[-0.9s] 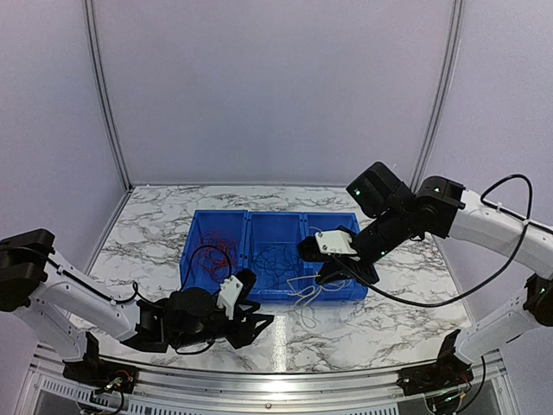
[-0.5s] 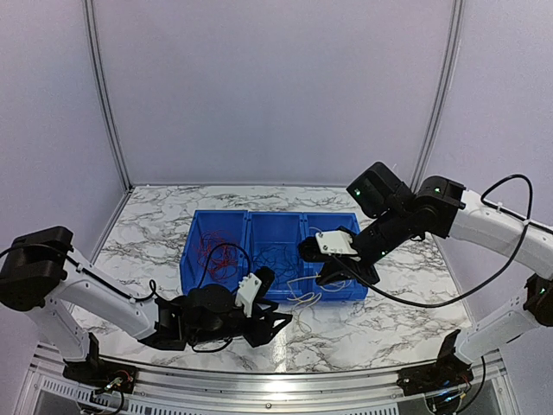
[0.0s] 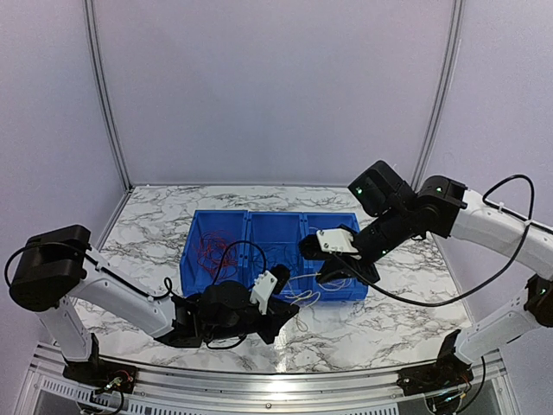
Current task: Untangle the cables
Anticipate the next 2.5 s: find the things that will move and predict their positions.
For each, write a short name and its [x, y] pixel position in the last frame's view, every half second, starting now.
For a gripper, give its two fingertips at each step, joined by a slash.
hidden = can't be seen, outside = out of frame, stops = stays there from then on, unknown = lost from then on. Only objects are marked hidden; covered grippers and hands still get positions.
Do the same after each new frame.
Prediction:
white cable: [311, 289] [318, 254] [318, 257] [325, 257] [335, 260] [335, 264]
robot's left gripper: [296, 309]/[297, 309] [254, 320]/[254, 320] [251, 291]/[252, 291] [292, 227]/[293, 227] [325, 221]/[325, 221] [317, 229]/[338, 238]
robot's right gripper: [319, 279]/[319, 279] [353, 191]/[353, 191] [352, 197]/[352, 197] [336, 240]/[341, 234] [371, 216]/[385, 201] [390, 216]/[411, 200]

